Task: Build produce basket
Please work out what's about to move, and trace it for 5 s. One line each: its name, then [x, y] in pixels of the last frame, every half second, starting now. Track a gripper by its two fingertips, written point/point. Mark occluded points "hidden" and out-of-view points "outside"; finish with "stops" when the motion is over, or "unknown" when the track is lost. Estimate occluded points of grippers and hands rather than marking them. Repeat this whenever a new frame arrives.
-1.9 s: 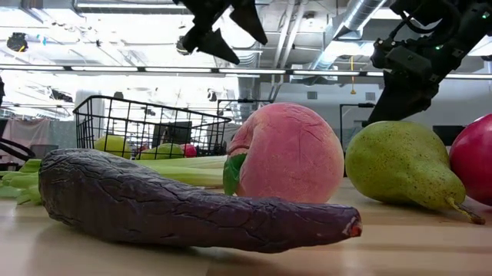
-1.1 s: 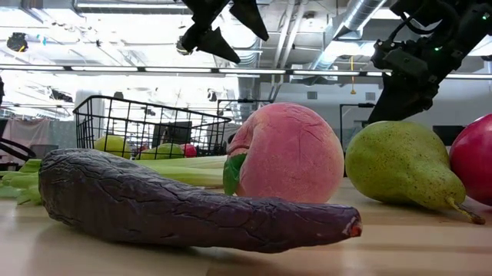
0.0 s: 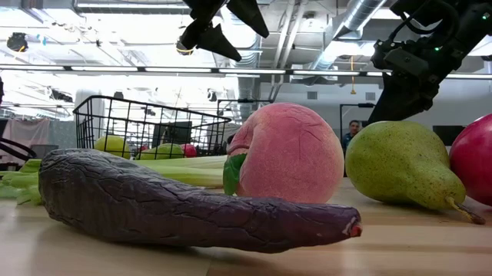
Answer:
robot's left gripper: [241, 59]/[266, 38] [242, 59]/[265, 38] [242, 59]/[265, 39] [243, 59]/[265, 39] [240, 58]/[263, 42] [238, 64]/[262, 50] [242, 68]/[266, 48] [239, 73]/[264, 54] [242, 70]/[265, 53] [246, 70]/[267, 52] [259, 63]/[277, 34]
robot's right gripper: [370, 120]/[378, 127] [370, 120]/[378, 127] [370, 120]/[378, 127] [370, 120]/[378, 127] [370, 120]/[378, 127] [370, 120]/[378, 127] [370, 120]/[378, 127] [370, 120]/[378, 127] [364, 120]/[375, 125] [361, 124]/[375, 127] [361, 124]/[375, 127]

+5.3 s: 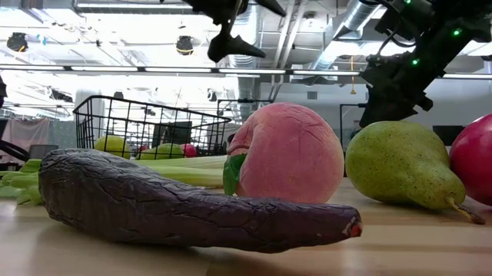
robot's left gripper: [266, 53]/[285, 15] [268, 48]/[287, 8] [279, 33]/outside [281, 30]/outside [283, 25]/outside [285, 21]/outside [278, 29]/outside [277, 31]/outside [277, 30]/outside [277, 31]/outside [284, 84]/[306, 52]
robot's right gripper: [361, 124]/[375, 127] [343, 107]/[358, 117] outside/[320, 25] outside outside outside [441, 37]/[439, 58] [446, 135]/[455, 138] [415, 177]/[425, 174] [309, 118]/[319, 127] [361, 50]/[372, 66]

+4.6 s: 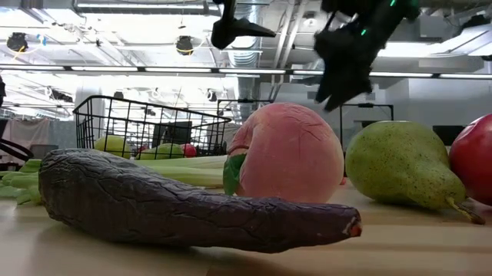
red watermelon slice: [314, 178] [314, 178] [314, 178] [316, 161] [318, 145] [320, 128] [273, 93] [220, 60] [178, 65] [140, 101] [133, 124]
robot's left gripper: [274, 36]/outside [290, 100]/[313, 72] [291, 150]/[314, 140] [283, 171]/[301, 167] [288, 168]/[294, 167] [308, 124]/[314, 121] [282, 81]/[286, 78] [211, 46]/[215, 45] [170, 48]/[175, 49] [129, 92]/[135, 95] [127, 115]/[133, 118]
robot's right gripper: [318, 101]/[328, 111] [365, 44]/[376, 60] [371, 35]/[381, 54] [372, 36]/[381, 55] [370, 35]/[379, 55] [369, 34]/[380, 54] [372, 27]/[381, 48] stops

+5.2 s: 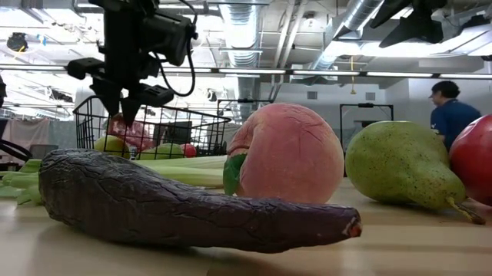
red watermelon slice: [131, 133] [154, 151] [177, 152] [166, 153] [140, 157] [129, 158] stops
black wire basket: [150, 136] [151, 136] [154, 136] [151, 136] [143, 136] [139, 137] stops
robot's left gripper: [116, 121]/[126, 125] [126, 121]/[151, 128] [215, 76]/[236, 66] [205, 86]/[218, 80] [150, 108]/[150, 108] [188, 87]/[198, 85] [231, 76]/[246, 67] [244, 65]/[260, 54] [256, 55]/[272, 40] [273, 41]/[287, 22] [245, 68]/[252, 55]
robot's right gripper: [371, 27]/[381, 48] [371, 27]/[381, 48] [400, 36]/[408, 56] [411, 37]/[418, 58] [410, 39]/[418, 59] [412, 38]/[419, 59] [404, 35]/[411, 55] [405, 35]/[410, 55] [406, 35]/[410, 55] [406, 35]/[411, 55] [400, 39]/[409, 59]

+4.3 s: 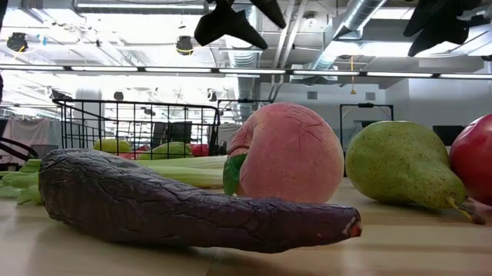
green pear with stem: [405, 166] [405, 166] [405, 166] [405, 166] [405, 166] [405, 166] [405, 166] [405, 166] [398, 166] [365, 167] [344, 145]
robot's left gripper: [269, 45]/[284, 27] [255, 55]/[264, 37] [239, 85]/[245, 76] [242, 85]/[245, 74] [212, 118]/[214, 117] [202, 121]/[205, 124] [247, 97]/[252, 83] [343, 58]/[359, 16] [415, 132]/[466, 109] [387, 176]/[418, 175] [368, 151]/[392, 149]
robot's right gripper: [406, 35]/[410, 55] [402, 33]/[410, 54] [392, 57]/[403, 73] [383, 63]/[395, 79] [384, 62]/[395, 78] [389, 59]/[399, 77] [443, 54]/[453, 76] outside outside outside outside

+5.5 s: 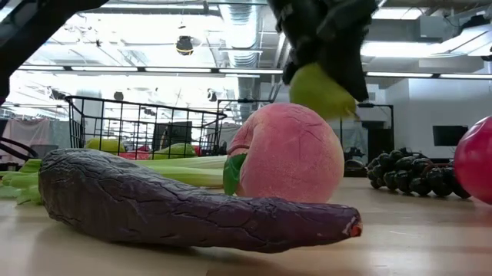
green pear with stem: [322, 91] [267, 48] [207, 44] [175, 78] [161, 105] [160, 143] stops
robot's left gripper: [336, 107]/[355, 98] [268, 62]/[286, 60] [202, 52]/[221, 58] [169, 83]/[190, 86] [150, 107]/[173, 111] [144, 114]/[169, 119] [194, 93]/[218, 90] [256, 41]/[278, 11] [307, 5]/outside outside outside
robot's right gripper: outside outside outside outside [481, 26]/[483, 55] [481, 27]/[483, 56] [482, 30]/[484, 57] [489, 28]/[486, 56] outside outside outside

